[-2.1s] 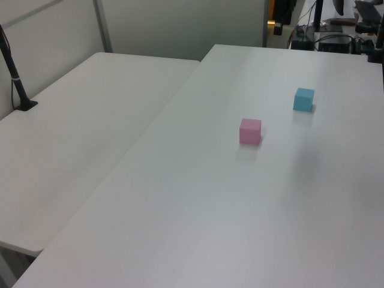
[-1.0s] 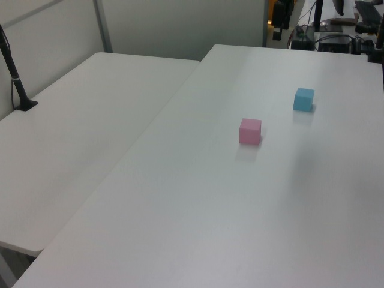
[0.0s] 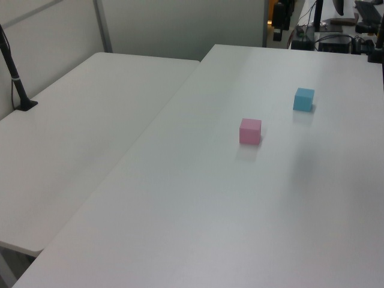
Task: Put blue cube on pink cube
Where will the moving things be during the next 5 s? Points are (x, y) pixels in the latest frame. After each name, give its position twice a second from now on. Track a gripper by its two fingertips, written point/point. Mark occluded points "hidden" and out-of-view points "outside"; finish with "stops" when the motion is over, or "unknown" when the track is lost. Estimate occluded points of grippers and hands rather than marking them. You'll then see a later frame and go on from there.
gripper: (285, 31)/(277, 41) (285, 31)/(277, 41) (284, 31)/(278, 41) (287, 30)/(281, 40) (295, 29)/(289, 38) (296, 28)/(290, 37) (301, 25)/(295, 35) (317, 26)/(314, 37) (318, 49)/(314, 60) (320, 64)/(317, 76) (315, 80)/(312, 92)

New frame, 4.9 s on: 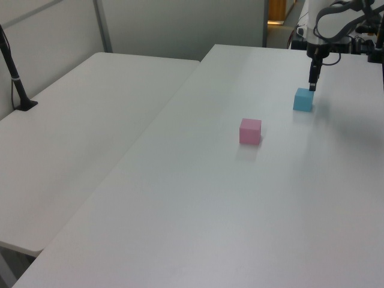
blue cube: (304, 100) (304, 100) (304, 100) (304, 101) (303, 98) (300, 79) (289, 60) (281, 61) (273, 68) (262, 79) (252, 91)
gripper: (316, 79)/(313, 91) (313, 83)/(309, 95) (311, 88)/(306, 99) (306, 95)/(303, 103) (306, 93)/(303, 100) (303, 73)/(299, 79) (292, 55)/(289, 61) (283, 56)/(281, 62) (276, 63)/(275, 70) (262, 75)/(260, 83) (255, 86)/(252, 93)

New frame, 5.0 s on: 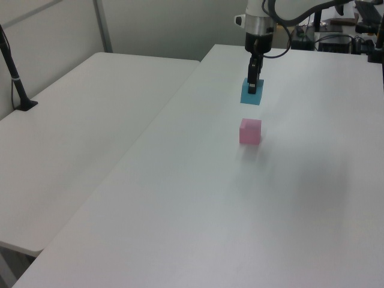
blue cube: (252, 91) (250, 99) (253, 110) (253, 112) (253, 114) stops
gripper: (255, 86)/(252, 94) (253, 94)/(250, 101) (256, 104)/(253, 112) (255, 105)/(252, 114) (256, 108)/(253, 116) (257, 105)/(251, 117) (257, 100)/(251, 113) (269, 72)/(260, 84) (284, 41)/(273, 51) (299, 22)/(288, 31) (301, 18)/(292, 27)

